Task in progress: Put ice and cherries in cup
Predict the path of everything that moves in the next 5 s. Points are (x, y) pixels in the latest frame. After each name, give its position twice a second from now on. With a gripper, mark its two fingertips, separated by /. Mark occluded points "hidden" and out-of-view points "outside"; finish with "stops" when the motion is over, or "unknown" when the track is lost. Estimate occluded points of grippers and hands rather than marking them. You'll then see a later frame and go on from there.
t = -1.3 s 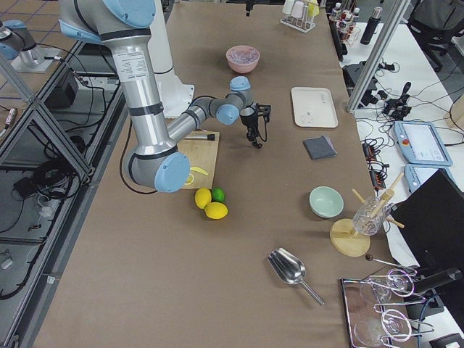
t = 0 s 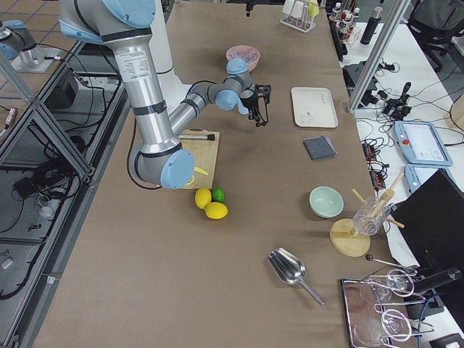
dark red cherry: (258, 125) (252, 115) (246, 105) (240, 96) hidden hidden hidden hidden hidden hidden hidden
robot's left gripper: (251, 11)/(248, 17) (251, 11)/(248, 17) (251, 11)/(248, 17) (251, 11)/(248, 17) (247, 10)/(245, 16) outside/(243, 3) outside outside outside stops
robot's right gripper: (258, 122)/(258, 122) (254, 101)/(254, 101) (245, 94)/(245, 95) (242, 91)/(242, 97) (241, 89)/(241, 103) (252, 92)/(252, 107) (269, 115)/(272, 131) (270, 167)/(277, 186) (259, 222)/(264, 247) (248, 241)/(252, 269) (237, 237)/(238, 265)

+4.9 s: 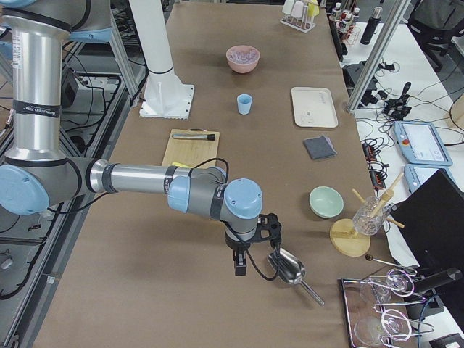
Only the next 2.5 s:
robot's right gripper: (237, 241)/(239, 269) (236, 233)/(235, 261) (232, 239)/(229, 268) (227, 243)/(224, 272) stops

